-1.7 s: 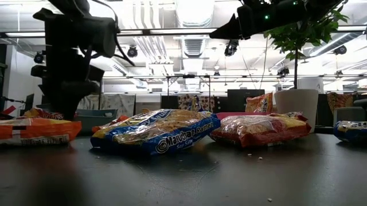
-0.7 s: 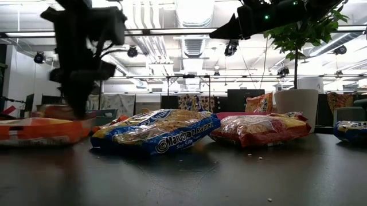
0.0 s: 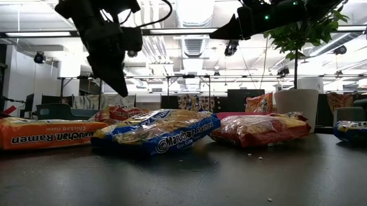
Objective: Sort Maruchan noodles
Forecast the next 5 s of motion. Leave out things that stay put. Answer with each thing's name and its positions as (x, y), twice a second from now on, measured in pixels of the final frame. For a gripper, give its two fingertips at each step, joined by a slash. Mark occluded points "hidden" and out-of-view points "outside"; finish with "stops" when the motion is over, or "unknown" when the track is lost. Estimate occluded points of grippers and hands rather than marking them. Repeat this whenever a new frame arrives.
left gripper: (125, 97)/(127, 95) (127, 105)/(129, 102) (128, 106)/(131, 104) (129, 101)/(132, 99) (118, 104)/(122, 100) (111, 113)/(117, 108) (109, 117)/(115, 109) (105, 118)/(110, 109) (104, 127)/(109, 120) (106, 127)/(111, 121) (103, 118)/(112, 110)

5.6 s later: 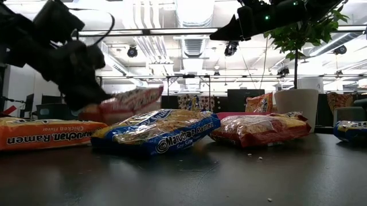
red ramen packet: (122, 106) (125, 81) (112, 76) (110, 71) (125, 56) (132, 47) (124, 43) (113, 40) (108, 43) (108, 41) (109, 40)
left gripper: (99, 106)/(113, 96) (110, 78)/(119, 71) (106, 72)/(109, 67) (105, 66)/(108, 62) (118, 53)/(121, 49) (125, 45)/(126, 42) (117, 42)/(118, 38) (106, 39)/(106, 36) (101, 42)/(101, 39) (103, 40)/(103, 38) (105, 38)/(105, 35)
right gripper: (210, 38)/(210, 37) (210, 38)/(210, 37) (210, 38)/(210, 37) (210, 38)/(210, 37) (210, 38)/(210, 36) (203, 36)/(202, 34) (176, 33)/(175, 32) (150, 32)/(147, 28) (143, 33)/(135, 23) (132, 34)/(120, 22) (123, 32)/(113, 22)

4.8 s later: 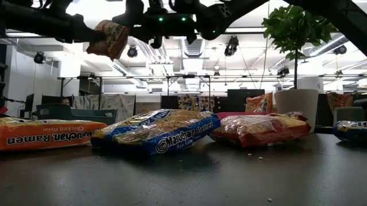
red ramen packet: (109, 39) (109, 40) (110, 47) (112, 64) (109, 81) (106, 95) (105, 102) (105, 101) (106, 100) (105, 103) (104, 108)
left gripper: (106, 38)/(106, 35) (104, 38)/(104, 35) (99, 36)/(100, 33) (87, 32)/(92, 26) (80, 29)/(87, 22) stops
right gripper: (125, 33)/(112, 19) (121, 32)/(115, 26) (118, 38)/(116, 37) (117, 55)/(115, 53) (112, 72)/(110, 70) (107, 87)/(105, 85) (106, 94)/(104, 92) (106, 92)/(104, 90) (107, 90)/(104, 87) (106, 90)/(107, 88) (105, 91)/(111, 89)

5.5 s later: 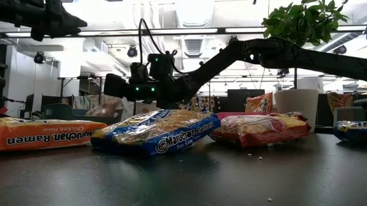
left gripper: (81, 31)/(88, 24) (91, 40)/(99, 34) (103, 50)/(112, 46) (117, 75)/(120, 73) (119, 92)/(122, 89) (116, 101)/(119, 97) (113, 106)/(115, 103) (110, 110)/(112, 108) (109, 109)/(110, 106) (111, 92)/(113, 90) (114, 87)/(116, 85)
right gripper: (104, 93)/(115, 90) (128, 71)/(132, 63) (154, 53)/(153, 43) (186, 49)/(187, 46) (208, 33)/(208, 31) (216, 27)/(216, 25) stops

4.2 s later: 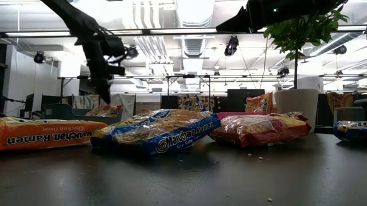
red ramen packet: (104, 113) (104, 113) (104, 113) (104, 113) (104, 113) (104, 113) (104, 114) (106, 115) (118, 111) (118, 114) (118, 114)
teal plastic basket: (82, 119) (82, 119) (82, 119) (82, 119) (82, 119) (82, 119) (82, 119) (84, 119) (96, 120) stops
left gripper: (108, 105)/(110, 102) (113, 84)/(115, 82) (115, 89)/(116, 86) (113, 95)/(114, 93) (111, 102)/(112, 100) (109, 108)/(110, 106) (108, 112)/(110, 110) (109, 114)/(110, 112) (119, 97)/(120, 96) (126, 90)/(127, 88) (144, 76)/(146, 74)

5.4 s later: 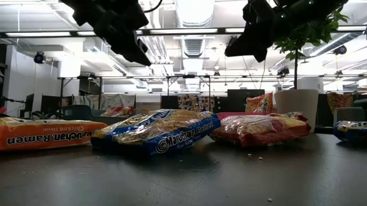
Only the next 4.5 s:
left gripper: (149, 66)/(151, 64) (135, 94)/(138, 91) (140, 92)/(143, 89) (147, 85)/(149, 82) (155, 76)/(157, 73) (160, 68)/(162, 66) (158, 72)/(161, 70) (153, 85)/(155, 83) (154, 116)/(157, 112) (146, 122)/(153, 116)
right gripper: (226, 55)/(225, 53) (231, 62)/(229, 56) (232, 62)/(229, 57) (232, 63)/(229, 58) (231, 55)/(229, 49) (228, 41)/(225, 36) (223, 56)/(221, 50) (228, 97)/(224, 93) (216, 114)/(207, 102) (213, 118)/(183, 108)

